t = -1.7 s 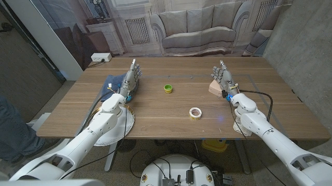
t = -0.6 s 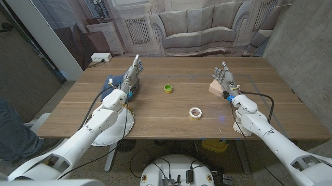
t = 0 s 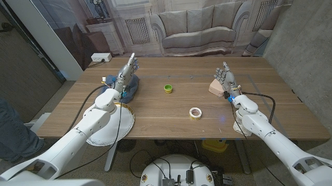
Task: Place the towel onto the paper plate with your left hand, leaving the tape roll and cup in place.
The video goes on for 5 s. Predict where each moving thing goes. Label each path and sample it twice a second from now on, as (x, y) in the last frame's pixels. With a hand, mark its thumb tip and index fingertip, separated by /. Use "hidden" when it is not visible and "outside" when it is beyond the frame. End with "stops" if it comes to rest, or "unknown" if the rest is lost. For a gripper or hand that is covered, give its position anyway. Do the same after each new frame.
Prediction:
left robot hand: (134, 53)/(136, 58) (132, 52)/(134, 57) (130, 51)/(132, 56) (127, 51)/(129, 55) (126, 52)/(125, 54) (127, 53)/(123, 54) (127, 55)/(121, 54) (127, 57)/(118, 55) (125, 58)/(114, 54) (125, 60)/(113, 55) (126, 62)/(112, 54)

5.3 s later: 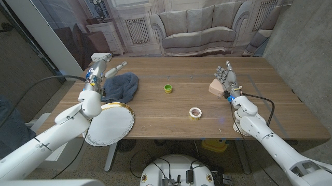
left robot hand: (127, 63)/(112, 55) (127, 64)/(112, 55) (127, 65)/(111, 56) (127, 67)/(111, 57) (127, 69)/(110, 58) (128, 70)/(110, 59) (128, 71)/(110, 59) (127, 72)/(110, 60) (128, 72)/(110, 61) (129, 73)/(111, 62) (130, 75)/(112, 63)

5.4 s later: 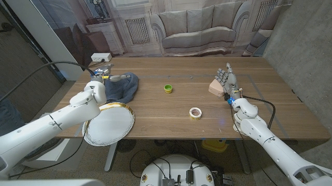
left robot hand: (130, 76)/(113, 65) (131, 77)/(114, 66) (131, 79)/(115, 67) (132, 80)/(116, 69) (133, 82)/(117, 71) (134, 84)/(118, 74) (136, 87)/(118, 76) (134, 89)/(118, 77) (131, 91)/(118, 79) (126, 91)/(117, 80) (124, 89)/(117, 82)

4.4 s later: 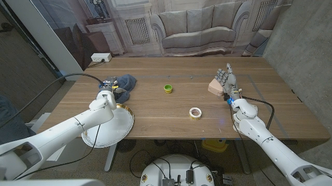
blue towel: (117, 89) (116, 89) (116, 89) (116, 88) (115, 87) (115, 86) (115, 84) (115, 83) (115, 81) stops
left robot hand: (126, 91)/(117, 80) (125, 89)/(117, 82) (123, 88)/(117, 81) (122, 87)/(117, 81) (122, 85)/(117, 80) (121, 84)/(117, 79) (120, 82)/(117, 77) (120, 79)/(116, 74) (120, 77)/(115, 72) (119, 75)/(114, 69) (118, 75)/(113, 69)

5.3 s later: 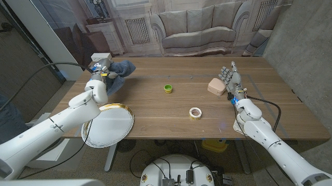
blue towel: (114, 78) (112, 79) (111, 81) (109, 84) (108, 88) (106, 92) (104, 96) (103, 101) (101, 106) (98, 112) (95, 117)
left robot hand: (117, 74)/(112, 68) (115, 75)/(110, 69) (114, 78)/(109, 70) (113, 80)/(107, 73) (112, 84)/(106, 76) (111, 88)/(105, 80) (109, 92)/(103, 85) (109, 97)/(102, 90) (109, 102)/(102, 95) (107, 107)/(101, 99) (105, 112)/(99, 103)

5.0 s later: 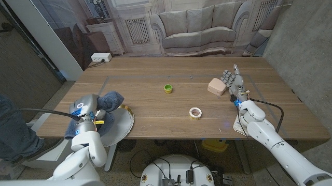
blue towel: (95, 117) (96, 120) (97, 122) (99, 124) (102, 125) (104, 125) (105, 124) (106, 122) (107, 119) stops
left robot hand: (105, 112)/(99, 103) (105, 114)/(100, 106) (106, 117)/(100, 108) (108, 118)/(103, 110) (110, 120)/(105, 111) (112, 120)/(107, 112) (113, 119)/(107, 111) (114, 118)/(108, 110) (116, 115)/(108, 106) (118, 114)/(109, 102) (119, 114)/(110, 101)

